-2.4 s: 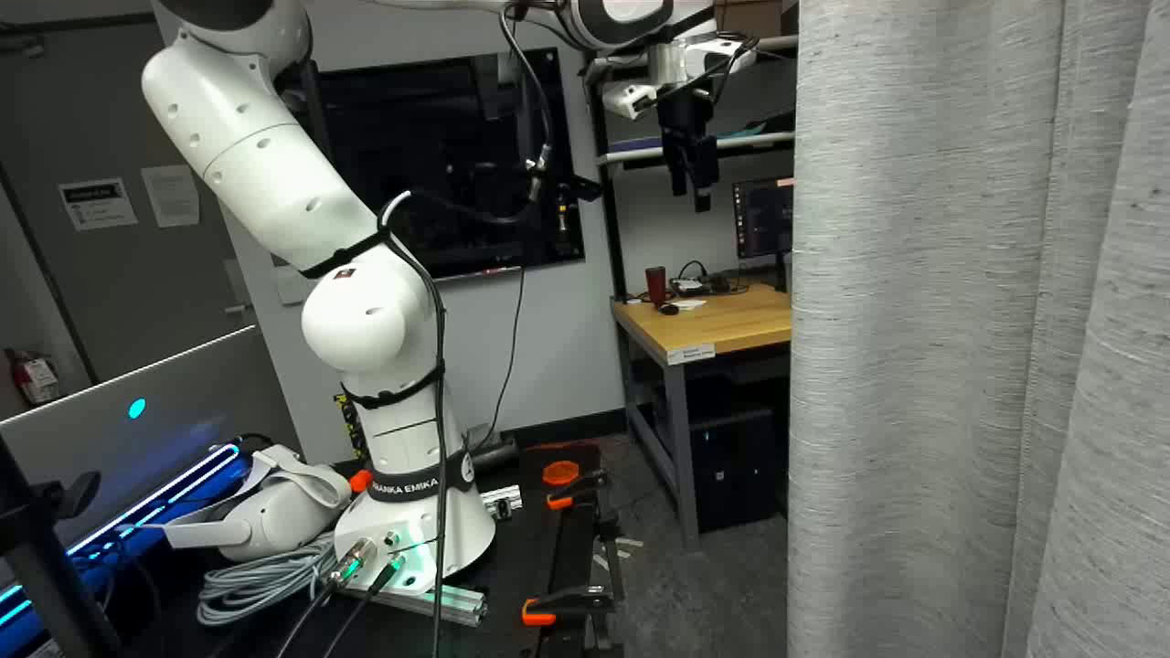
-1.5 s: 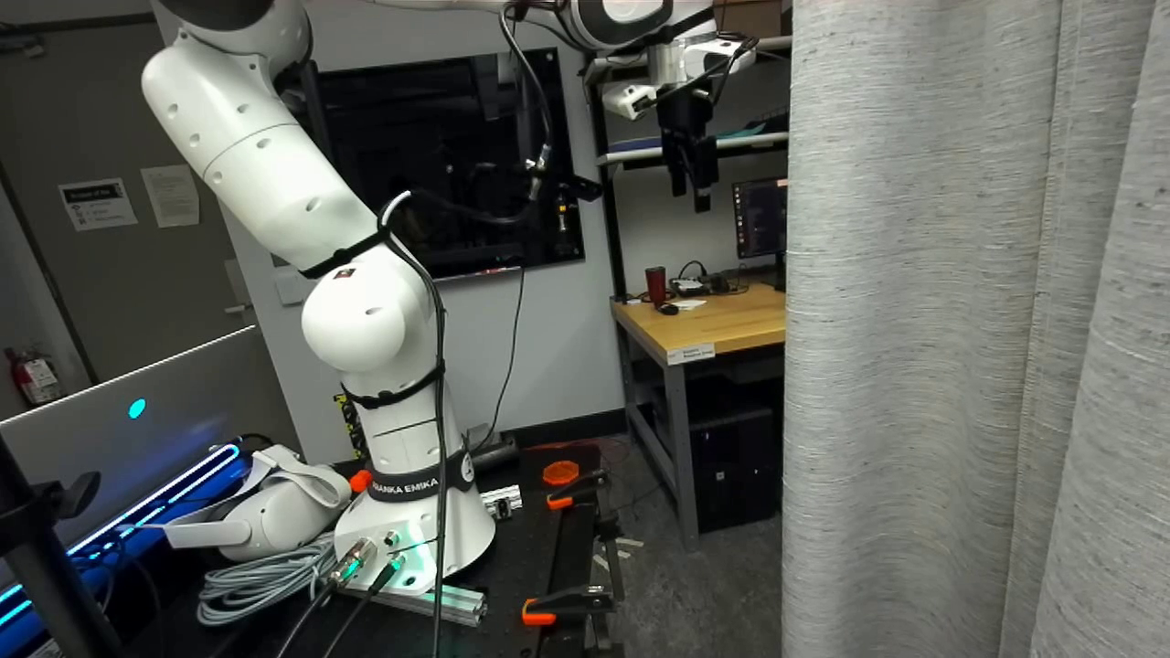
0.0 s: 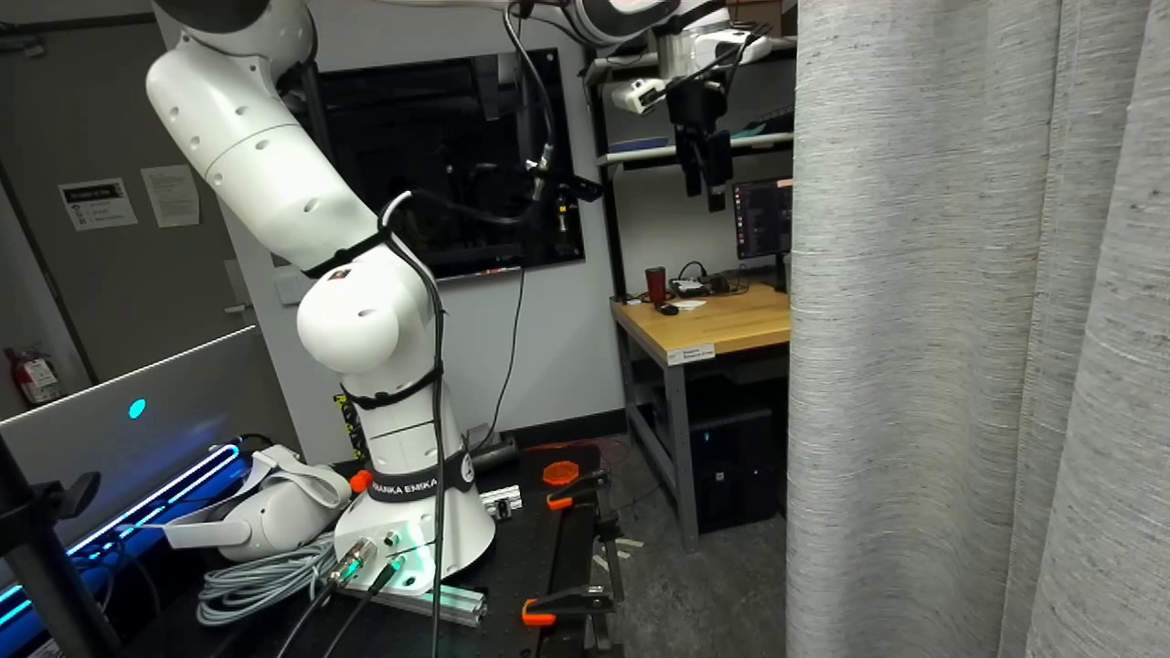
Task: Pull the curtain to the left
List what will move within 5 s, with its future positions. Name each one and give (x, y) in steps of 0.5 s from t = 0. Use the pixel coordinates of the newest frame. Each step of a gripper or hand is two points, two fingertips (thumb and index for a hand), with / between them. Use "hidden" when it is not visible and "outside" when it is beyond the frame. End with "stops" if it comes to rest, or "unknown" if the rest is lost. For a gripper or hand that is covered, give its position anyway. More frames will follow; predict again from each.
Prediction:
grey curtain: (980, 329) (982, 329) (989, 329) (986, 329) (984, 329) (982, 329) (985, 329) (988, 329) (994, 332) (1003, 334) (1008, 334)
gripper: (717, 209)/(696, 196) (745, 194)/(724, 186) (753, 173)/(732, 173) (733, 169)/(716, 174) (735, 138)/(720, 151) (759, 77)/(742, 107) outside/(805, 36) outside outside outside outside

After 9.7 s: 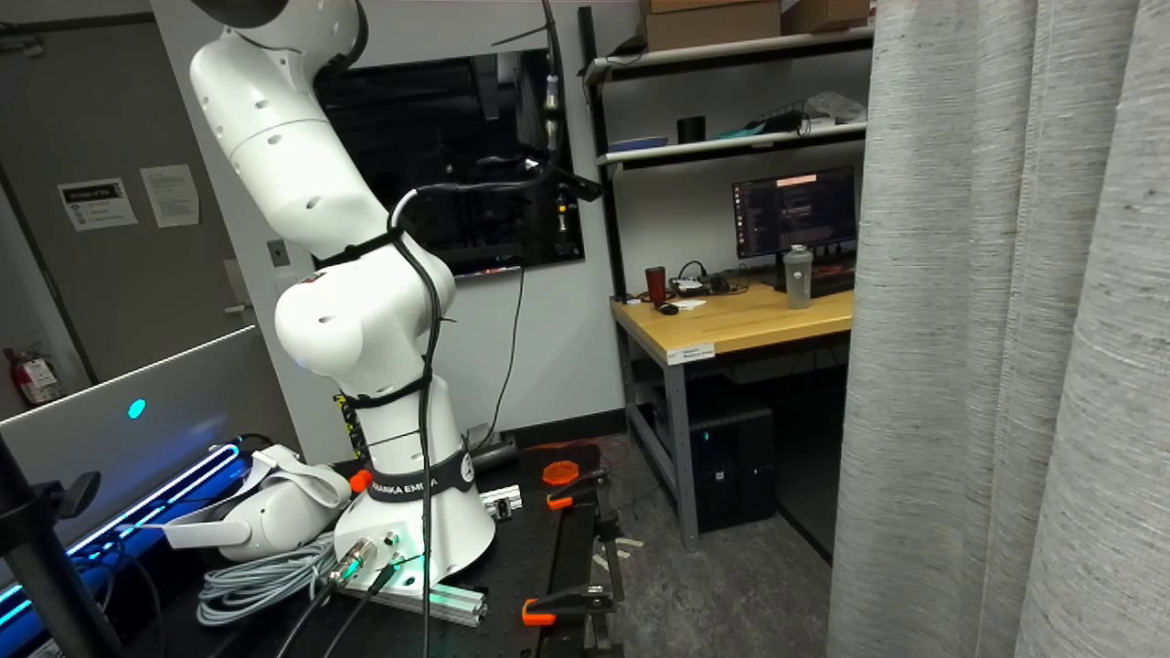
grey curtain: (1011, 334) (1011, 334) (1004, 333) (979, 329) (969, 327) (961, 327) (956, 325) (944, 323) (931, 321) (918, 320) (910, 320)
white VR controller: hidden hidden hidden hidden hidden hidden (5, 201) (20, 218) (17, 234) (10, 245) (4, 250)
human hand: outside outside outside outside outside (0, 200)/(7, 182) (4, 212)/(31, 190) (8, 231)/(52, 209) (7, 249)/(47, 227) (3, 260)/(31, 240) (2, 265)/(18, 245)
gripper: outside outside outside outside outside outside outside outside outside (675, 9)/(675, 10) (662, 14)/(661, 14)

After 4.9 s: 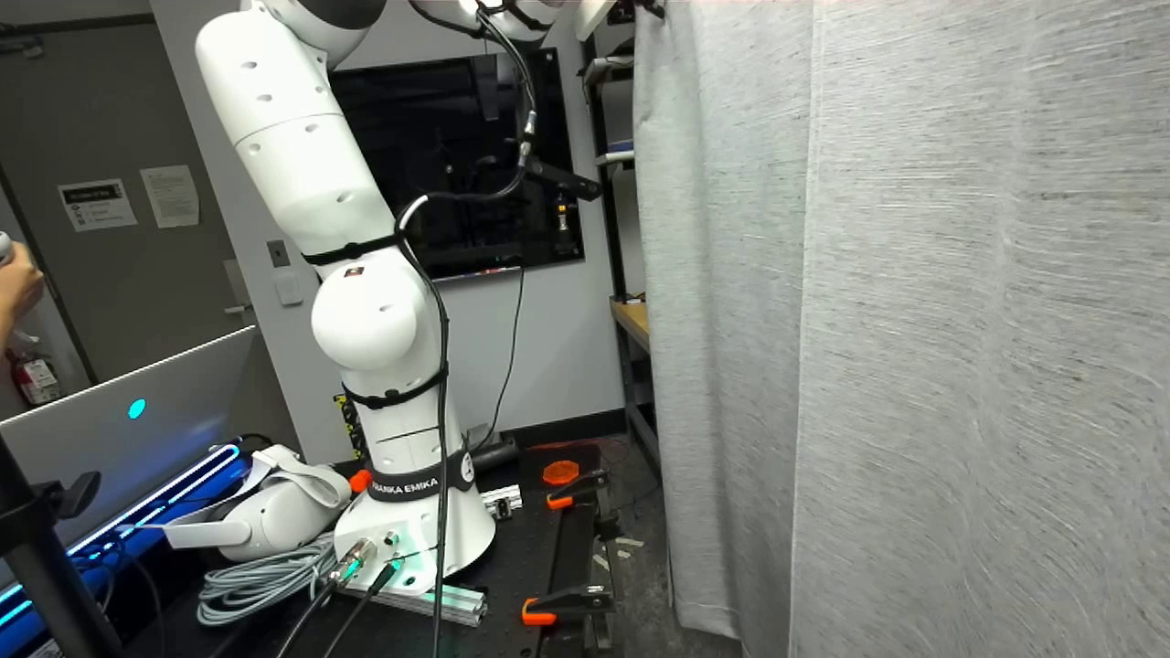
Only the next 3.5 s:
gripper: (663, 14)/(662, 14) (653, 14)/(653, 15) (637, 29)/(637, 29) (638, 29)/(637, 29) (644, 28)/(644, 29) (650, 28)/(650, 28) stops

